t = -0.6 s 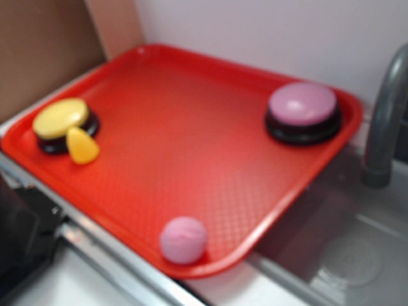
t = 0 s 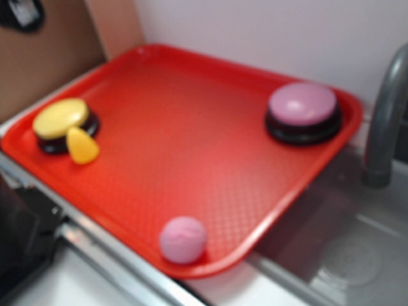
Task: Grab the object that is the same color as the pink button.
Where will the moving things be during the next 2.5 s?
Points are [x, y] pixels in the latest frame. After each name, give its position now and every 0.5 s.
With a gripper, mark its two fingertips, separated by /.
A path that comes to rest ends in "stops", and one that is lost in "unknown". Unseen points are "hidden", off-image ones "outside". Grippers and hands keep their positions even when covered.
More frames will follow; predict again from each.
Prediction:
black robot gripper: outside outside [142, 227]/[200, 260] [138, 213]/[191, 243] [133, 191]/[177, 215] [127, 168]/[162, 187]

